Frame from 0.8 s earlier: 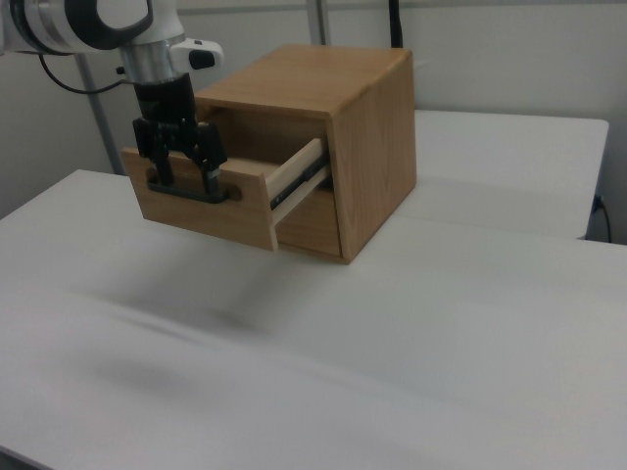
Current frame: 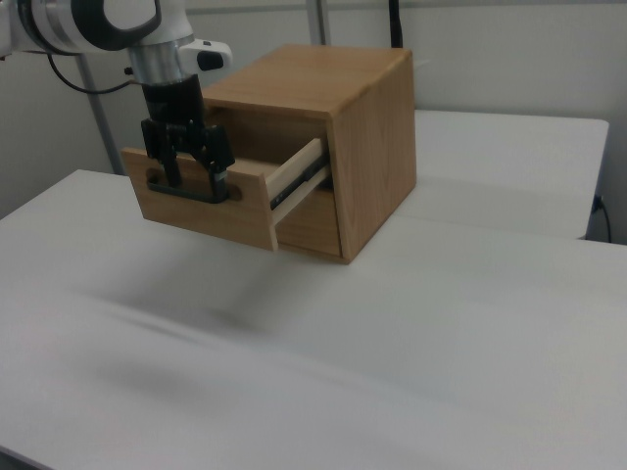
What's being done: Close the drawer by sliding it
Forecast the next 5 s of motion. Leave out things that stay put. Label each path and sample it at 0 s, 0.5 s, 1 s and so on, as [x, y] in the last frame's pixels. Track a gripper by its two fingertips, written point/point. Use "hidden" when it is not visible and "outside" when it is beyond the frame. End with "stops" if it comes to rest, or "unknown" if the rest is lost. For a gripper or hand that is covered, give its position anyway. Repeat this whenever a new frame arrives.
gripper: [220, 195]/[180, 187] [223, 191]/[183, 183] [225, 190]/[182, 183] [225, 190]/[182, 183] [227, 191]/[185, 184] [229, 191]/[186, 184] [229, 191]/[186, 184] [229, 191]/[185, 184] [214, 198]/[193, 196] [178, 207]/[177, 207] [170, 216]/[169, 216]

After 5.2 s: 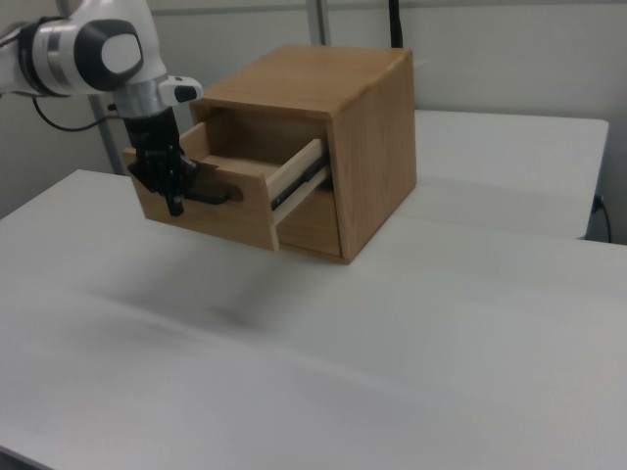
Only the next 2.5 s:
wooden drawer with black handle: [231, 186] [245, 174] [258, 162] [269, 152] stops
gripper: [178, 215]/[178, 215] [194, 197]/[194, 197] [215, 180]/[215, 180] [239, 158]/[239, 158] [243, 157]/[243, 157] [234, 175]/[222, 173]

